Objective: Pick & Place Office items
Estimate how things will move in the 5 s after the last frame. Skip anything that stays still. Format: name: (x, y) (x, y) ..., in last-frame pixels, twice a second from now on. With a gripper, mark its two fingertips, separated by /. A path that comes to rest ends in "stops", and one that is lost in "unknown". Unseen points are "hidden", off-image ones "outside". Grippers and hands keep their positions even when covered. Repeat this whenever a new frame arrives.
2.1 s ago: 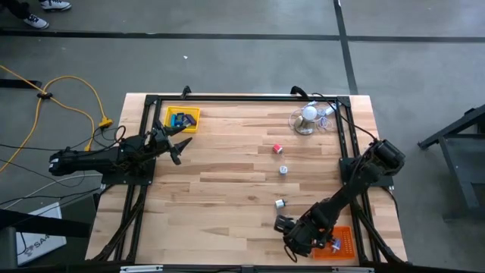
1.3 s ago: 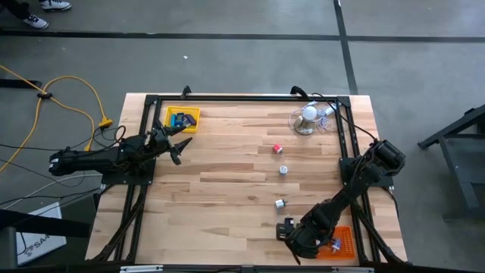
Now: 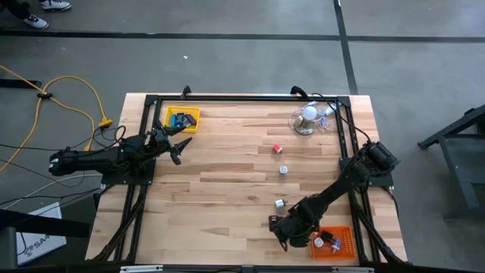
robot's right gripper: (294, 230)/(282, 229) (293, 224)/(281, 223) (294, 224)/(282, 223) (292, 223)/(285, 223) (292, 224)/(284, 223) (286, 228)/(279, 226) (295, 229)/(289, 224) (307, 232)/(303, 224) (324, 238)/(322, 230) (336, 248)/(336, 239) (340, 251)/(341, 243)

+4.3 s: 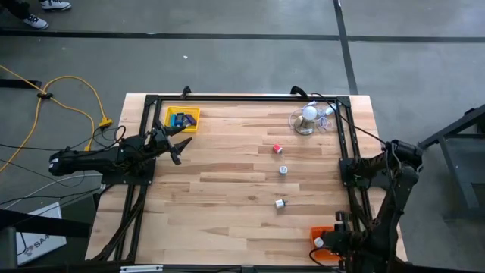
robot's right gripper: (332, 242)/(332, 234) (340, 250)/(340, 242) (340, 252)/(341, 244) (335, 253)/(335, 245) (332, 252)/(331, 244) (331, 256)/(331, 245) (331, 256)/(330, 245) (330, 252)/(330, 241) (326, 241)/(325, 232) (302, 227)/(301, 218) (281, 209)/(280, 201)

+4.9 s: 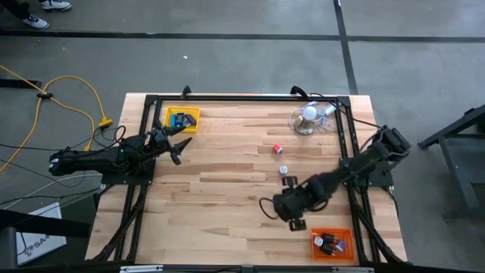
robot's right gripper: (284, 211)/(283, 203) (276, 212)/(273, 201) (274, 210)/(272, 198) (278, 212)/(275, 199) (278, 209)/(276, 196) (280, 210)/(278, 198) (280, 211)/(278, 200) (280, 209)/(278, 202) (280, 209)/(278, 202) (279, 208)/(278, 202) (285, 205)/(283, 198)

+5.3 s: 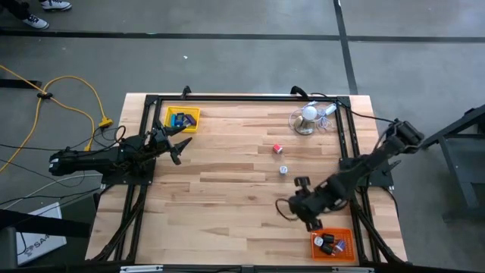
robot's right gripper: (296, 212)/(294, 205) (319, 233)/(317, 225) (337, 240)/(335, 233) (340, 245)/(340, 238) (340, 245)/(339, 237) (340, 246)/(339, 235) (340, 246)/(339, 235) (334, 243)/(333, 231) (320, 231)/(318, 220) (294, 205)/(293, 195) (286, 187)/(285, 177)

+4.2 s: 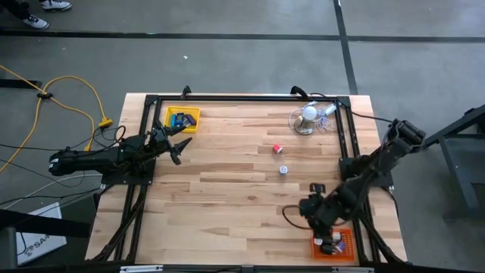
robot's right gripper: (308, 220)/(307, 210) (290, 196)/(289, 186) (282, 179)/(282, 169) (278, 174)/(278, 165) stops

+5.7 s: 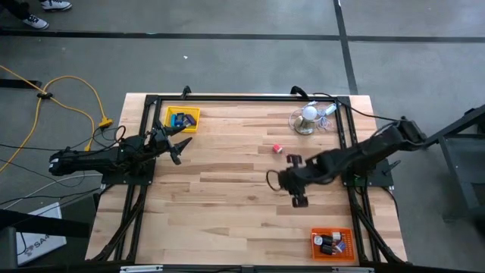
robot's right gripper: (285, 188)/(284, 182) (305, 215)/(303, 208) (328, 236)/(327, 228) (340, 245)/(339, 238) (339, 251)/(338, 244) (339, 253)/(338, 243) (339, 253)/(337, 242) (340, 248)/(338, 236) (328, 239)/(327, 227) (295, 205)/(297, 195) (277, 176)/(281, 168)

